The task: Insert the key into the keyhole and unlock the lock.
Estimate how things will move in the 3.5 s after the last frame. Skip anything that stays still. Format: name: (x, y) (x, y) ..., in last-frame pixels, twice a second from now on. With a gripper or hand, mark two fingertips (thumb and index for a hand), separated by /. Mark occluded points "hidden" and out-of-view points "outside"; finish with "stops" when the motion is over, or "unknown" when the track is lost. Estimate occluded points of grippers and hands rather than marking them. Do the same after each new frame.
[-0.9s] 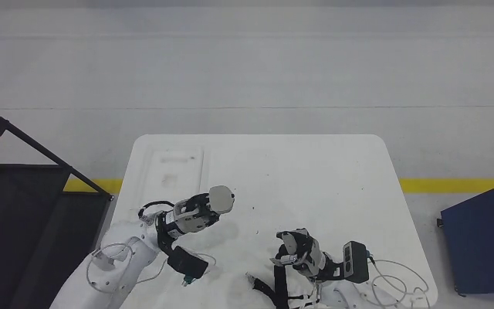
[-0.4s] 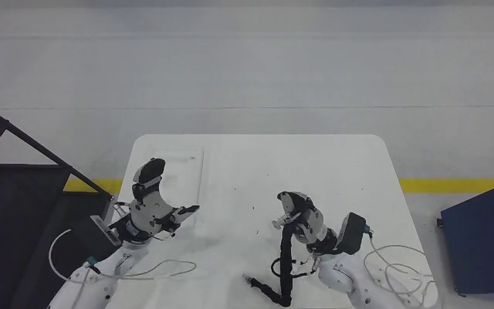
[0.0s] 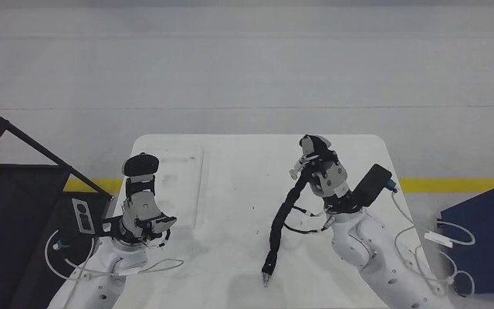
black fabric-covered chain lock: (285, 213) (296, 191) (288, 189) (286, 192) (285, 194) stops
small silver key: (293, 173) (272, 166) (255, 175) (253, 189) (250, 201) (248, 218) (250, 232) (250, 232)
hand on the right: (303, 161)/(302, 143) (279, 151)/(282, 141) (259, 167)/(264, 158) (258, 183)/(263, 175) (257, 194)/(265, 185) (261, 205)/(279, 186) (272, 214)/(299, 182) (276, 219)/(302, 184)
robot's right gripper: (304, 137)/(304, 137) (278, 133)/(279, 132) (262, 156)/(262, 156) (261, 174)/(262, 174) (272, 185)/(272, 184) (263, 201)/(289, 173) (277, 215)/(304, 183) (262, 211)/(305, 177)

